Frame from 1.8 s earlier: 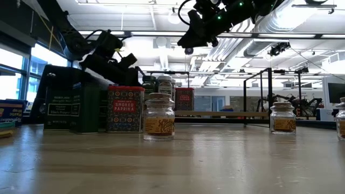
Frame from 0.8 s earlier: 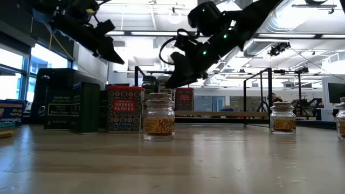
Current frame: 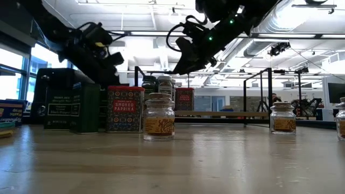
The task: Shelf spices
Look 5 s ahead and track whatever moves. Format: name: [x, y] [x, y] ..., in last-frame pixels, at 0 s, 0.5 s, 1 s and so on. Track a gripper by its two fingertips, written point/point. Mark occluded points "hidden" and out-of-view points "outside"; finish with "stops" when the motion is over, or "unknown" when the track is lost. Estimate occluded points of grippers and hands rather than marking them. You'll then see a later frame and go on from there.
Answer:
green spice bottle: [149, 93] [150, 93] [151, 93] [152, 93] [153, 93] [154, 93] [155, 93] stops
white bagel seasoning bottle: [164, 93] [165, 93] [166, 93] [167, 93] [168, 93] [168, 93] [170, 93] stops
robot's left gripper: [128, 98]/[128, 98] [138, 105]/[138, 105] [141, 105]/[141, 105] [143, 103]/[143, 103] [144, 100]/[144, 100] [145, 99]/[145, 99] [147, 95]/[147, 95] [146, 98]/[146, 98] stops
robot's right gripper: [174, 73]/[178, 73] [173, 73]/[178, 73] [173, 73]/[178, 73] [173, 73]/[178, 73] [173, 73]/[177, 74] [171, 71]/[176, 72] [171, 72]/[176, 73] [181, 87]/[186, 88] [175, 93]/[180, 94] [185, 96]/[191, 97] [175, 95]/[180, 96]

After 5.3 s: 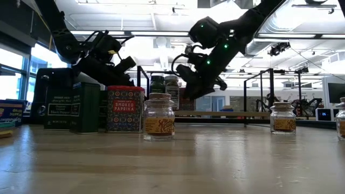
red smoked paprika tin: [125, 109] [125, 109] [125, 109] [125, 109] [125, 109] [125, 109] [125, 109] [125, 109] [125, 109] [153, 89] [187, 63]
robot's left gripper: [146, 100]/[146, 100] [146, 99]/[146, 99] [146, 99]/[146, 99] [146, 99]/[146, 99] [147, 96]/[147, 96] [143, 94]/[143, 94] [127, 83]/[127, 83] [113, 76]/[113, 76] [111, 79]/[111, 79] stops
robot's right gripper: [183, 98]/[189, 99] [176, 93]/[182, 95] [168, 92]/[173, 93] [171, 100]/[175, 101] [167, 98]/[172, 98] [193, 72]/[197, 72] [169, 40]/[170, 44] [123, 57]/[127, 63] [120, 96]/[127, 97] [121, 89]/[126, 90] [179, 37]/[180, 39]

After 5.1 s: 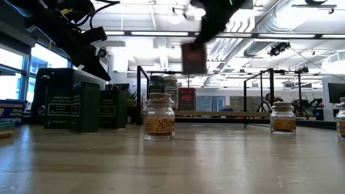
red smoked paprika tin: [194, 58] [191, 83] [189, 98] stops
robot's right gripper: [190, 50]/[190, 50] [187, 86]/[189, 85] [185, 91]/[188, 89] [192, 72]/[195, 71] [198, 103]/[199, 103] [199, 105]/[200, 105] [194, 100]/[195, 100] [181, 66]/[181, 66] [205, 50]/[207, 57] [147, 88]/[161, 91] [150, 114]/[161, 113]

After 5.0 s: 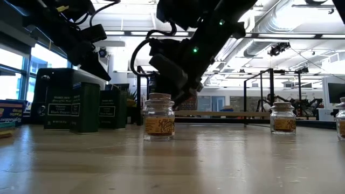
corked glass saffron jar: hidden hidden [206, 66] [205, 88] [203, 97] [202, 103] stops
corked glass saffron jar: [159, 117] [159, 117] [159, 117] [159, 117] [159, 117] [159, 117] [159, 117] [159, 117] [159, 117] [159, 117] [170, 101]
robot's left gripper: [110, 80]/[110, 80] [107, 84]/[107, 84] [110, 83]/[110, 83] [124, 64]/[124, 64] [129, 48]/[129, 48] [129, 48]/[129, 48] [129, 48]/[129, 48] [129, 48]/[129, 48] [129, 48]/[129, 48] [129, 46]/[129, 46] [128, 43]/[128, 43]
robot's right gripper: [150, 114]/[161, 113] [161, 86]/[166, 88] [210, 58]/[213, 58] [203, 96]/[205, 96] [199, 102]/[201, 103] [197, 101]/[200, 101] [198, 102]/[201, 103] [202, 83]/[206, 85] [205, 37]/[199, 46] [166, 59]/[153, 75] [164, 115]/[146, 114]

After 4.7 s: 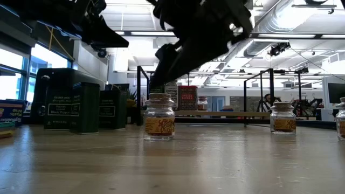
corked glass saffron jar: [159, 117] [178, 91] [196, 65] [206, 72] [208, 95] [205, 99] [204, 101] [203, 103] stops
robot's left gripper: [128, 45]/[128, 45] [128, 43]/[128, 43] [128, 44]/[128, 44] [127, 41]/[127, 41] stops
robot's right gripper: [169, 79]/[151, 87] [162, 114]/[146, 113] [183, 85]/[175, 85] [210, 67]/[211, 68] [202, 96]/[206, 96] [198, 96]/[203, 96] [198, 96]/[203, 96] [202, 85]/[209, 85] [202, 102]/[204, 102] [204, 90]/[206, 91] [256, 50]/[254, 53]

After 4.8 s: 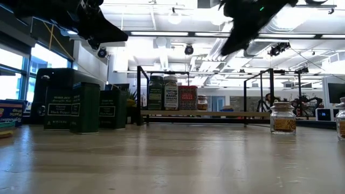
corked glass saffron jar: [283, 118] [283, 118] [284, 118] [265, 114] [232, 107] [207, 101] [210, 102] [205, 102] stops
robot's right gripper: [219, 55]/[219, 57] [276, 69]/[270, 73] [290, 114]/[277, 109] [250, 110]/[248, 109] [205, 98]/[209, 99] [199, 100]/[205, 100] [216, 99]/[220, 96] [209, 102]/[213, 102] [206, 98]/[208, 98] [238, 45]/[237, 47] outside

